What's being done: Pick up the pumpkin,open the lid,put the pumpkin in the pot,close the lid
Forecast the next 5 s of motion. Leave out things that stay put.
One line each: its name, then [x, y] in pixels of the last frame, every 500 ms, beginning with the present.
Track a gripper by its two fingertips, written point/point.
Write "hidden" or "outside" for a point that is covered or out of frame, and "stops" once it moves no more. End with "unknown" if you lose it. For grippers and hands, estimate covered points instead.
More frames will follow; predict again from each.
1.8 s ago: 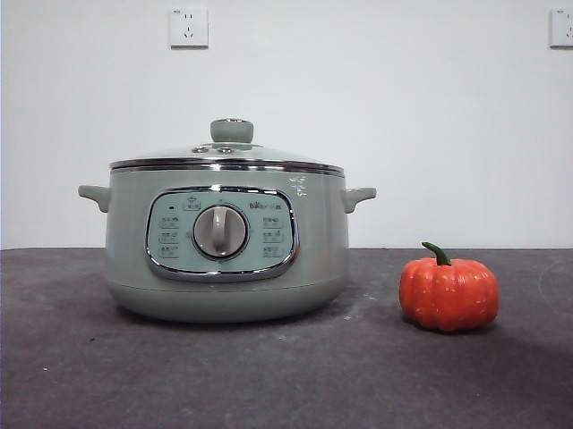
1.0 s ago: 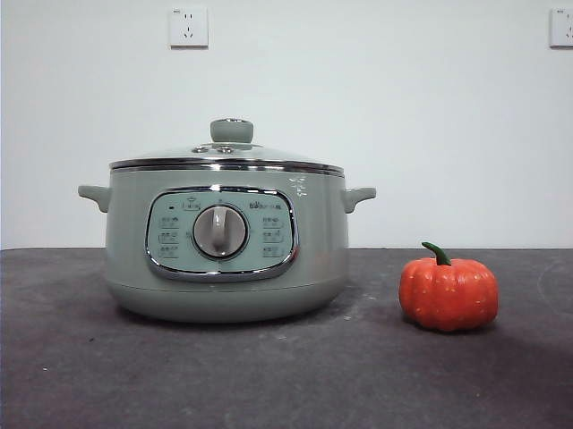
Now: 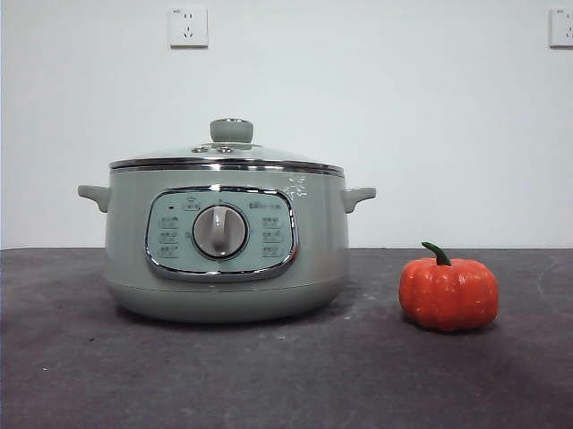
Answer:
orange pumpkin: [449, 291] [449, 291] [449, 291] [449, 291] [449, 291] [449, 291] [456, 203] [499, 39] [518, 1] stops
left gripper: outside outside outside outside outside outside outside [167, 68]/[214, 30] [202, 134]/[252, 117] [221, 144]/[258, 137] [224, 132]/[254, 127]
right gripper: outside outside outside outside [411, 240]/[483, 248] [412, 275]/[486, 275] [419, 205]/[496, 205] [463, 34]/[537, 36] outside outside outside

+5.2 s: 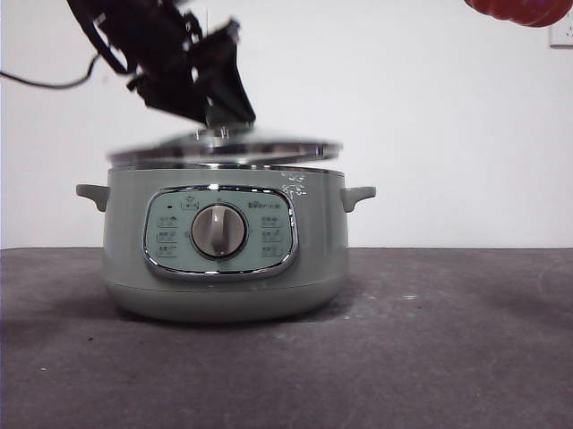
orange pumpkin: [519, 0] [443, 17] [294, 129] hidden hidden hidden hidden hidden hidden hidden hidden
glass pot lid with green knob: [225, 141] [154, 7] hidden hidden [116, 0] [159, 38] [205, 107] [224, 144] [226, 150] stops
left gripper: [222, 126]/[252, 120] outside outside outside outside outside [207, 92]/[238, 86] [224, 133]/[255, 127] [226, 140]/[257, 135] stops
right gripper: outside [424, 3]/[480, 34] [266, 129]/[324, 139] [199, 210]/[266, 212] [269, 84]/[342, 90] outside outside outside outside outside outside

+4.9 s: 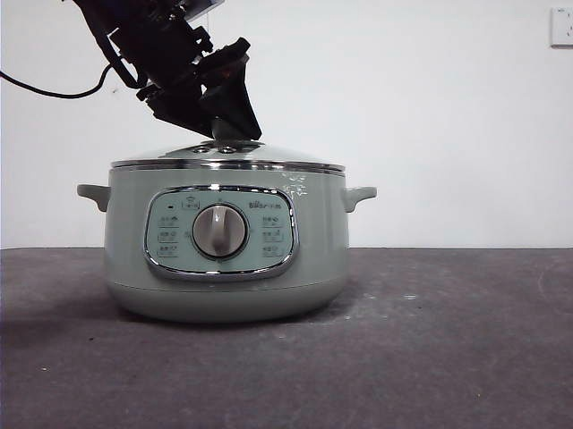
left gripper: [228, 140]/[259, 137] [221, 136]/[266, 125] outside outside outside outside outside outside outside outside outside

